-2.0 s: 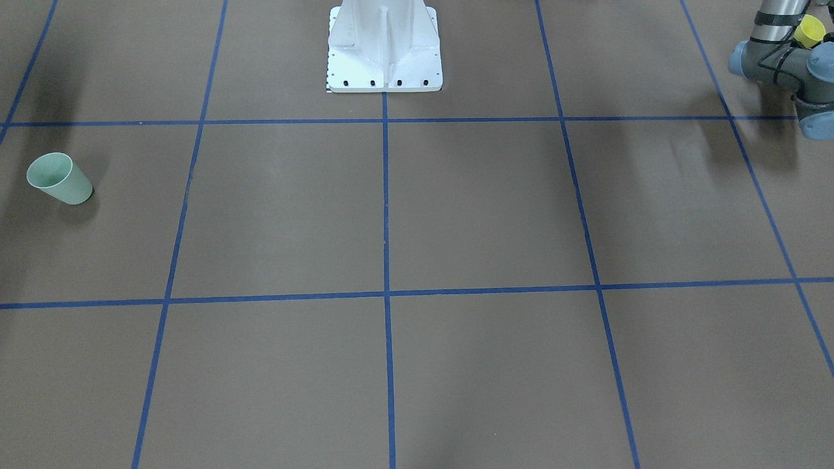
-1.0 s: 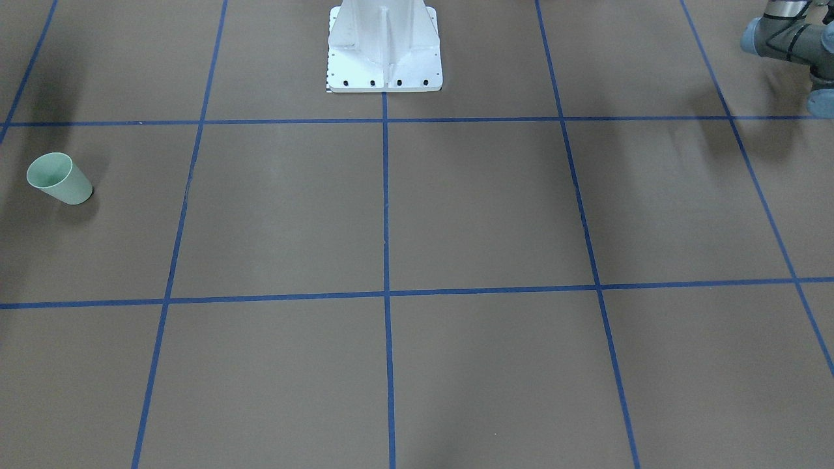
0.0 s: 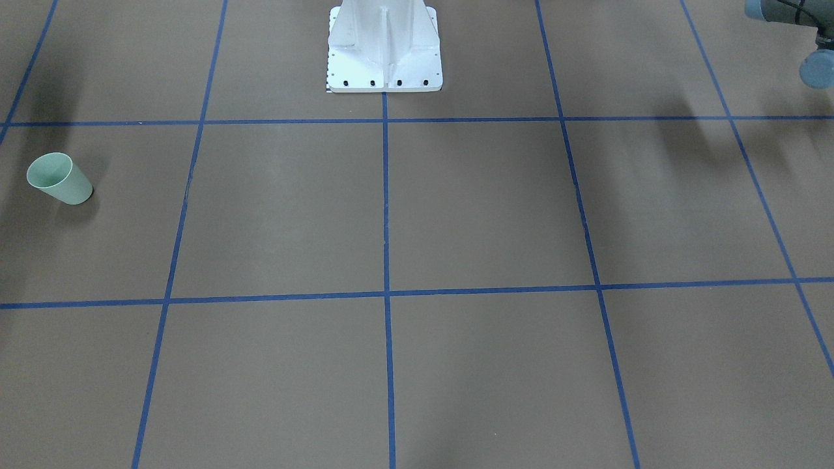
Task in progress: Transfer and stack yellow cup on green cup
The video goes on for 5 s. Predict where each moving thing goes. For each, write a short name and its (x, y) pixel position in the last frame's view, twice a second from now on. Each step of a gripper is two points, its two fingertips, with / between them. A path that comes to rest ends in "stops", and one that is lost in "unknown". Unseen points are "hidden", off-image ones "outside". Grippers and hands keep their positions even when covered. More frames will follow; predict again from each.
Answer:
yellow cup: hidden hidden hidden hidden hidden (827, 225) (766, 202) (704, 178) (620, 159) (501, 147) (451, 149)
right gripper: outside outside outside outside outside (824, 212)/(828, 245) (754, 188)/(769, 224) (685, 164)/(711, 203) (602, 143)/(626, 185) (501, 125)/(502, 171) (455, 124)/(451, 172)

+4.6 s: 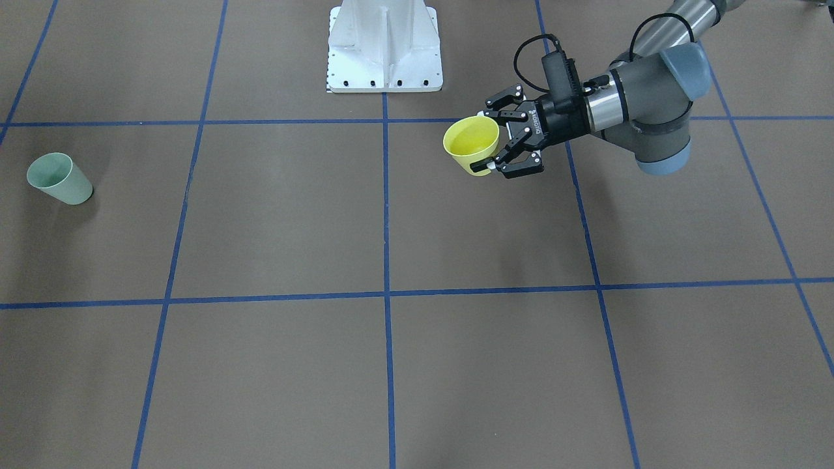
yellow cup: (473, 145) (444, 150) (414, 155) (399, 156) (394, 152) (391, 149) (389, 146) (388, 142) (384, 139) (376, 139) (324, 163)
left gripper: outside outside (321, 151)/(266, 167) (338, 148)/(282, 162) (368, 142)/(313, 155) (386, 139)/(331, 151) (384, 140)/(340, 152) (382, 141)/(349, 152) (376, 142)/(355, 154) (364, 144)/(354, 157) (311, 167)/(302, 178)
right gripper: (477, 121)/(473, 168) (449, 125)/(444, 173) (420, 129)/(415, 178) (406, 128)/(400, 178) (401, 125)/(395, 174) (399, 122)/(392, 171) (397, 118)/(390, 167) (395, 113)/(387, 163) (388, 108)/(384, 159) (375, 102)/(380, 157) (377, 118)/(387, 173)

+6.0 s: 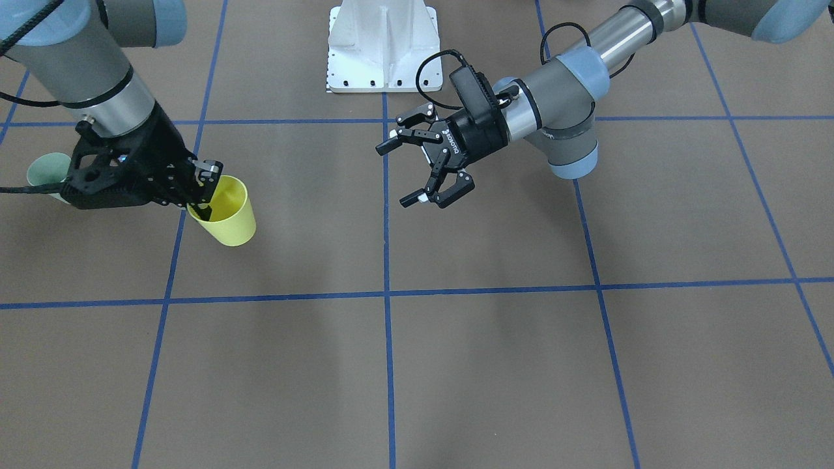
yellow cup: (224, 211) (169, 218) (115, 225) (68, 231) (41, 231) (22, 214) (7, 189) (0, 163) (1, 140) (11, 148) (20, 155)
left gripper: (208, 212)/(201, 219) (154, 220)/(146, 226) (99, 227)/(92, 233) (52, 232)/(45, 238) (22, 232)/(15, 238) outside outside outside outside outside (3, 155)/(1, 162)
right gripper: (379, 150)/(403, 203) (472, 202)/(509, 248) (564, 253)/(615, 293) (658, 289)/(716, 323) (756, 283)/(804, 315) outside outside outside outside outside outside

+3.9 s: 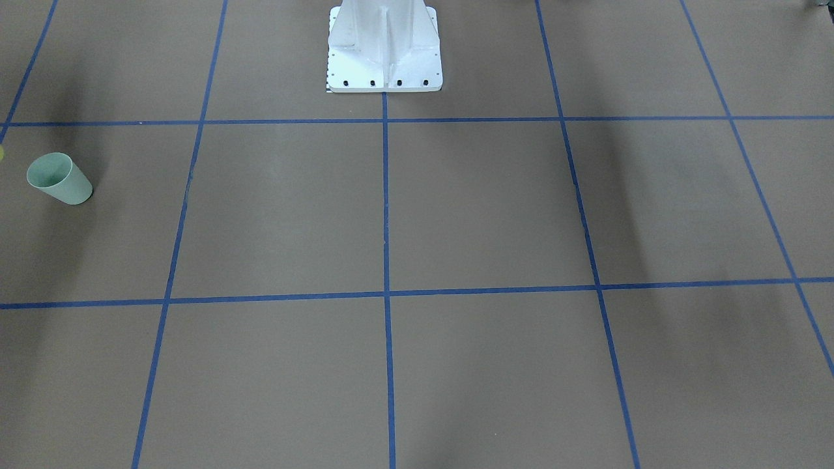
yellow cup: (0, 139) (10, 147) (19, 154) (26, 160) (39, 166) (51, 171) stops
left gripper: outside outside (2, 154)/(0, 161) (10, 162)/(4, 167) (16, 162)/(3, 167) (21, 163)/(3, 167) outside outside outside outside outside

